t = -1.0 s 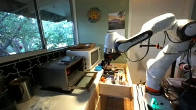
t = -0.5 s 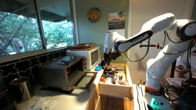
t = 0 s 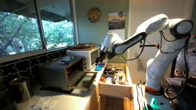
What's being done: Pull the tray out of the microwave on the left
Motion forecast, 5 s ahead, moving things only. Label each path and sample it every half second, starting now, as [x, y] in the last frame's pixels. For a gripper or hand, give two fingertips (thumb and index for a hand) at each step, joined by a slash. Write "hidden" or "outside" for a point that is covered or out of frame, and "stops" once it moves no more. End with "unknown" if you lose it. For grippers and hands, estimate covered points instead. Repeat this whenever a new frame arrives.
human hand: [178, 72]/[175, 74] [177, 68]/[175, 70] [177, 71]/[175, 73] [177, 68]/[175, 70] [178, 63]/[176, 65] [179, 68]/[177, 69] [179, 71]/[177, 73] [179, 72]/[176, 74] [179, 73]/[176, 75] [179, 73]/[176, 75] [179, 71]/[176, 73]
gripper: [100, 63]/[96, 66] [96, 65]/[92, 68] [92, 63]/[89, 65] [90, 64]/[86, 66] [89, 65]/[85, 67] [89, 65]/[85, 67] [85, 67]/[81, 69] [80, 68]/[77, 71] [77, 67]/[74, 70] [76, 67]/[72, 70] [75, 69]/[71, 72]

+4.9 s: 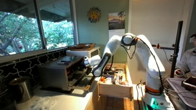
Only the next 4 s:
wire oven tray: [66, 74] [67, 74] [70, 75] [73, 75] [75, 75] [78, 76] [79, 76] stops
small red object: [66, 72] [67, 72] [70, 72] [73, 73] [75, 73] [77, 73] [79, 74] stops
human hand: [179, 71]/[176, 73] [178, 70]/[176, 71] [179, 68]/[176, 69] [179, 65]/[176, 66] [179, 63]/[176, 65] [179, 63]/[176, 64] [179, 62]/[176, 64] [179, 58]/[177, 60] [181, 53]/[178, 55]
gripper: [75, 69]/[71, 71] [75, 69]/[71, 71] [78, 71]/[73, 73] [81, 72]/[77, 74] [84, 72]/[80, 74] [87, 73]/[83, 75] [89, 72]/[86, 74] [91, 68]/[88, 70] [91, 63]/[89, 64]

